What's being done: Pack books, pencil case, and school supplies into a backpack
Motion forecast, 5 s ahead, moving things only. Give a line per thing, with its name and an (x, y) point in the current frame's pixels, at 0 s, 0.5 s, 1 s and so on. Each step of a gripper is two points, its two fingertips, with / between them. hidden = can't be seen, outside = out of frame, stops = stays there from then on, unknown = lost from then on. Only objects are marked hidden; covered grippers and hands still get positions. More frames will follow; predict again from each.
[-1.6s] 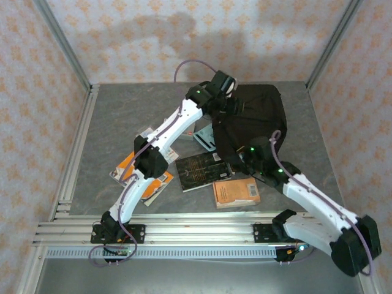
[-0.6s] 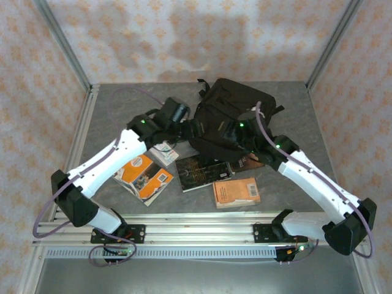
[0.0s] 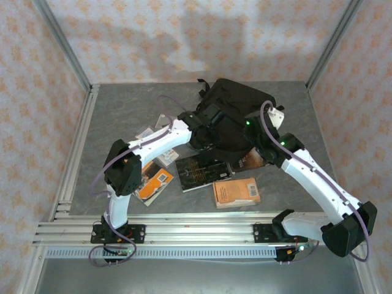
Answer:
black backpack: (234, 119) (222, 126) (216, 129) (220, 126) (235, 119) (246, 117) (248, 117) (247, 117) (247, 117) (247, 119) (246, 120)
robot's left gripper: (213, 148)/(216, 147) (199, 126)/(199, 126) (181, 158)/(182, 158) (183, 150)/(183, 150) (198, 123)/(198, 123) (201, 121)/(208, 120) (206, 111)/(211, 109) (199, 104)/(199, 104) (210, 106)/(210, 106) (232, 109)/(232, 109) (236, 109)/(236, 109)
robot's right gripper: (244, 130)/(258, 134) (227, 118)/(239, 116) (204, 124)/(220, 114) (210, 123)/(210, 123) (243, 103)/(243, 103) (252, 104)/(252, 104) (251, 103)/(251, 103) (250, 103)/(250, 103) (250, 103)/(250, 103) (251, 97)/(257, 98) (233, 89)/(244, 92)

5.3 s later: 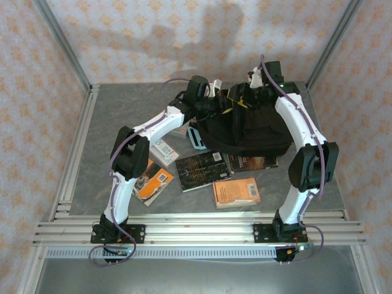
black backpack: (245, 121) (245, 122) (245, 123) (253, 122) (257, 123) stops
light blue calculator: (205, 136) (205, 136) (205, 136) (205, 136) (205, 136) (205, 136) (204, 134) (201, 129) (194, 120) (210, 114) (231, 120)
robot's left gripper: (237, 107)/(237, 107) (236, 108)/(236, 108) (225, 110)/(225, 110) (194, 106)/(203, 103) (177, 127)/(189, 124) (187, 139)/(195, 135) (195, 137)/(198, 136) (196, 132)/(197, 132) (183, 119)/(184, 119) (189, 103)/(190, 103) (220, 119)/(221, 119)
robot's right gripper: (225, 98)/(233, 101) (228, 99)/(229, 99) (236, 99)/(236, 99) (261, 97)/(261, 97) (267, 94)/(267, 94) (262, 97)/(262, 97) (261, 98)/(261, 98) (262, 98)/(262, 98) (260, 98)/(260, 98) (254, 96)/(254, 96) (250, 97)/(250, 97)

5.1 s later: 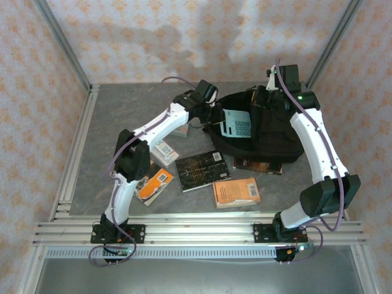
robot's left gripper: (225, 121)/(226, 121) (257, 131)/(261, 128) (248, 129)/(259, 123) (206, 122)/(218, 117) (167, 126)/(183, 111) (168, 134)/(179, 117) (172, 132)/(181, 115) (174, 132)/(183, 116) (176, 131)/(183, 118) (168, 129)/(178, 115) (170, 140)/(181, 124)
robot's right gripper: (249, 97)/(249, 97) (243, 94)/(243, 94) (248, 92)/(248, 92) (254, 100)/(254, 100) (254, 104)/(254, 104) (252, 105)/(252, 105) (251, 107)/(251, 107) (251, 107)/(251, 107) (250, 108)/(250, 108) (240, 113)/(249, 116) (209, 127)/(221, 128)

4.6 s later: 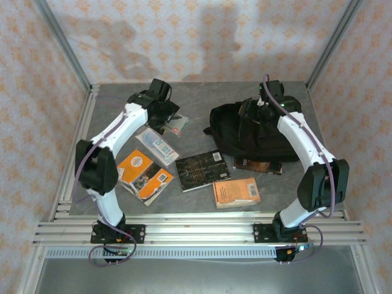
grey pen box: (172, 123) (174, 128) (175, 133) (177, 137) (179, 135) (186, 135) (191, 132) (195, 130) (199, 126) (201, 124) (192, 125)
robot's left gripper: (168, 129)/(178, 115) (171, 139)/(181, 123) (176, 144)/(186, 128) (176, 144)/(186, 131) (171, 138)/(186, 137) (177, 138)/(190, 140) (180, 139)/(193, 142) (174, 142)/(190, 132) (187, 140)/(191, 122) (190, 131)/(191, 124) (183, 129)/(183, 123)
robot's right gripper: (237, 114)/(248, 117) (203, 131)/(216, 131) (183, 143)/(193, 140) (189, 141)/(199, 138) (204, 126)/(218, 130) (191, 119)/(199, 127) (188, 125)/(191, 128) (201, 120)/(203, 123) (206, 114)/(208, 117) (210, 113)/(211, 117) (210, 115)/(217, 125)

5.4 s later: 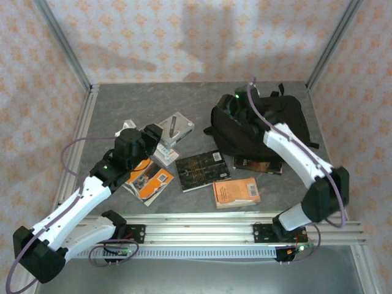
grey pen box: (174, 130) (168, 131) (163, 133) (183, 131) (209, 129) (235, 127) (246, 118) hidden hidden hidden hidden
robot's left gripper: (160, 136)/(163, 130) (149, 138)/(152, 132) (149, 138)/(153, 133) (163, 131)/(167, 126) (208, 118)/(213, 115) (225, 123)/(229, 120) (238, 114)/(241, 110) (252, 111)/(259, 105) (243, 122)/(255, 111) (206, 110)/(220, 100) (138, 135)/(151, 120)
robot's right gripper: (216, 106)/(230, 110) (206, 117)/(225, 116) (215, 119)/(221, 118) (226, 109)/(226, 109) (243, 107)/(243, 107) (245, 100)/(245, 100) (242, 99)/(242, 99) (238, 99)/(238, 99) (242, 100)/(242, 100) (238, 101)/(239, 101) (221, 106)/(233, 106)

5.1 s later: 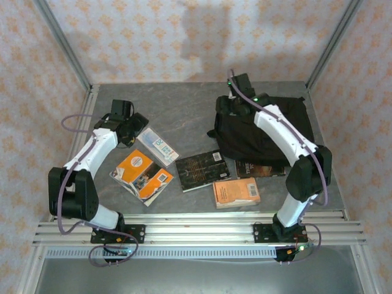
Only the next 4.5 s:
clear plastic stationery case: (157, 146) (158, 146) (158, 147) (157, 147) (164, 138) (184, 118) (198, 104) (200, 99) (193, 103) (180, 110)
robot's left gripper: (136, 138)/(147, 124) (146, 146)/(151, 139) (148, 149)/(152, 142) (148, 149)/(152, 143) (149, 147)/(155, 136) (150, 129)/(159, 115) (170, 129)/(176, 113) (183, 123)/(186, 112) (186, 110)/(186, 109) (168, 114)/(168, 114)
robot's right gripper: (214, 108)/(225, 107) (172, 135)/(178, 134) (160, 145)/(166, 145) (157, 149)/(161, 150) (161, 144)/(161, 144) (184, 125)/(184, 125) (192, 109)/(192, 109) (192, 108)/(192, 108) (191, 108)/(192, 109) (208, 109)/(217, 113)

